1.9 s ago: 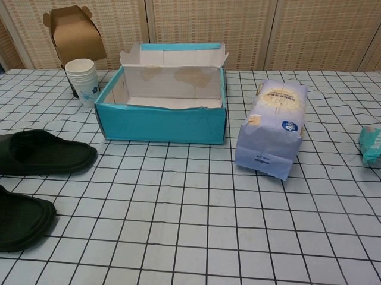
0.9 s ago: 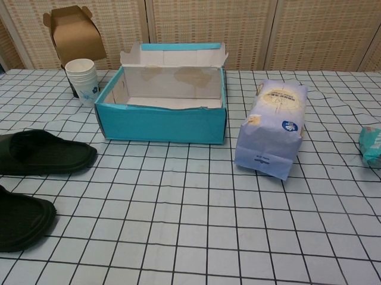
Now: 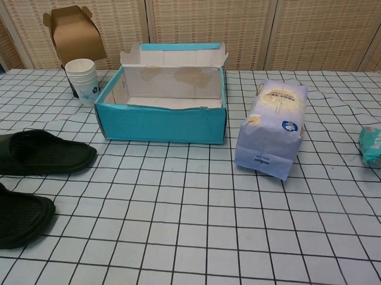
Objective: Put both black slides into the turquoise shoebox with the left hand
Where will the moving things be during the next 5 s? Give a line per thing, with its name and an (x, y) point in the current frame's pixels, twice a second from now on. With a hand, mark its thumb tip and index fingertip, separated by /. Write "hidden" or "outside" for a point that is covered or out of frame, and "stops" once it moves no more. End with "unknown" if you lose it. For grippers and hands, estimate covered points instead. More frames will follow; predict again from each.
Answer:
black slide sandal: (17, 216) (19, 218) (19, 198) (20, 142) (70, 80) (171, 54) (206, 57) (200, 70) (188, 82) (178, 79) (163, 84)
left robot hand: outside outside outside outside (37, 86)/(65, 61) (140, 61)/(159, 38) (184, 64)/(196, 44) (182, 77)/(193, 59) (170, 90)/(182, 73) (160, 87)/(173, 70) (146, 92)/(158, 75)

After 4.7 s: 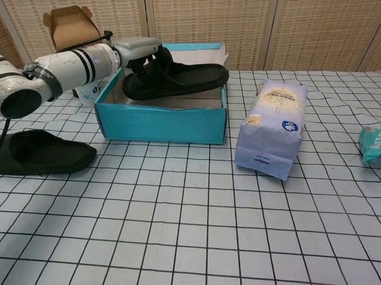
black slide sandal: (173, 78) (156, 87) (157, 103) (164, 105) (171, 105) stops
black slide sandal: (38, 154) (38, 154) (38, 154) (38, 154) (38, 154) (38, 154) (38, 154) (36, 153) (33, 151) (34, 151) (30, 148)
turquoise shoebox: (165, 102) (153, 102) (152, 105) (159, 108) (166, 107) stops
left robot hand: (154, 87)/(167, 69) (141, 95)/(152, 80) (143, 108)/(156, 94) (152, 110)/(169, 97) (157, 99)/(186, 63) (141, 92)/(167, 44) (37, 141)/(83, 92) (16, 158)/(63, 118) (14, 170)/(52, 130) (11, 168)/(52, 128) (4, 163)/(44, 125)

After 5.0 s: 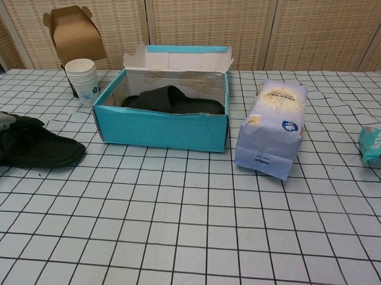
black slide sandal: (171, 105) (171, 105) (171, 105) (171, 105) (171, 105) (171, 105) (171, 105) (171, 105) (172, 105) (163, 105) (169, 106)
black slide sandal: (30, 148) (34, 145) (22, 130) (19, 102) (38, 68) (114, 68) (161, 77) (160, 89) (156, 107) (148, 112) (155, 104)
turquoise shoebox: (166, 107) (166, 107) (166, 107) (166, 107) (166, 107) (166, 107) (166, 107) (166, 107) (166, 109) (157, 110) (162, 107)
left robot hand: (4, 163)/(44, 125) (6, 155)/(39, 133) (1, 138)/(12, 122) outside (6, 68)/(40, 48) (95, 73)/(121, 54) (144, 85)/(170, 65) (144, 96)/(168, 80) (137, 114)/(162, 100) (131, 125)/(156, 110) (136, 111)/(187, 83)

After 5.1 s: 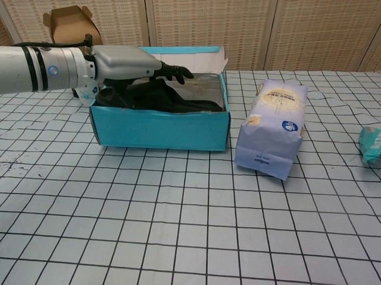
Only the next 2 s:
black slide sandal: (156, 102) (156, 107) (156, 109) (153, 117) (156, 120)
turquoise shoebox: (163, 107) (163, 110) (163, 110) (157, 113) (158, 113)
left robot hand: (137, 109)/(193, 77) (139, 87)/(177, 57) (113, 113)/(160, 81) (117, 122)/(153, 109) (121, 121)/(159, 103)

